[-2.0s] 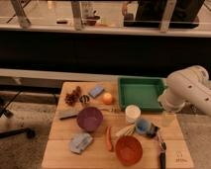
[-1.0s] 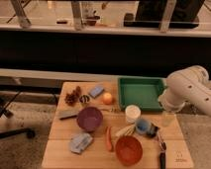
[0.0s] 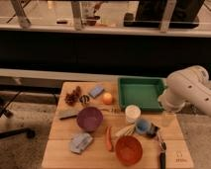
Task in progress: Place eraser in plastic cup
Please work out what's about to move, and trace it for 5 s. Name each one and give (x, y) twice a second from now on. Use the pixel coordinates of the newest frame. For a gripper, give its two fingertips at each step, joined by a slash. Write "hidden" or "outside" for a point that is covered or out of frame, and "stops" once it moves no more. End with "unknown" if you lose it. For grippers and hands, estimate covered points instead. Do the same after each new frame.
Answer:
robot's right gripper: (165, 123)/(159, 99) (165, 123)/(159, 99) (165, 123)/(159, 99) (165, 123)/(159, 99) (165, 123)/(159, 99) (165, 123)/(159, 99) (165, 123)/(159, 99) (162, 126)/(156, 101) (160, 132)/(152, 106) (155, 137)/(147, 110) (148, 141)/(139, 114)

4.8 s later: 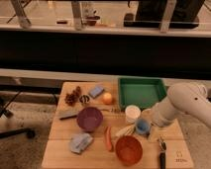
robot's right gripper: (151, 139)/(142, 113) (144, 143)/(134, 115) (136, 146)/(126, 118) (127, 146)/(117, 118) (116, 147)/(107, 118) (105, 147)/(97, 117) (96, 146)/(89, 117) (96, 146)/(89, 117) (96, 146)/(89, 117) (94, 144)/(87, 115) (93, 140)/(87, 111)

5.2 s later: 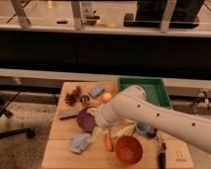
robot's right gripper: (93, 139)/(87, 111) (86, 139)/(83, 111) (78, 139)/(75, 111) (72, 135)/(70, 108) (66, 132)/(64, 107) (64, 130)/(62, 106) (63, 127)/(62, 104) (63, 126)/(62, 104) (63, 124)/(62, 103) (62, 123)/(61, 102) (64, 123)/(64, 103)

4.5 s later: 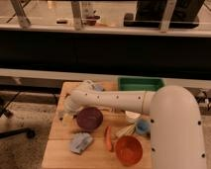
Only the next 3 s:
robot's right gripper: (62, 123)/(61, 102) (64, 123)/(64, 103) (66, 123)/(66, 104) (67, 123)/(67, 106) (67, 117)/(67, 111) (68, 114)/(68, 113) (66, 114)/(66, 113)

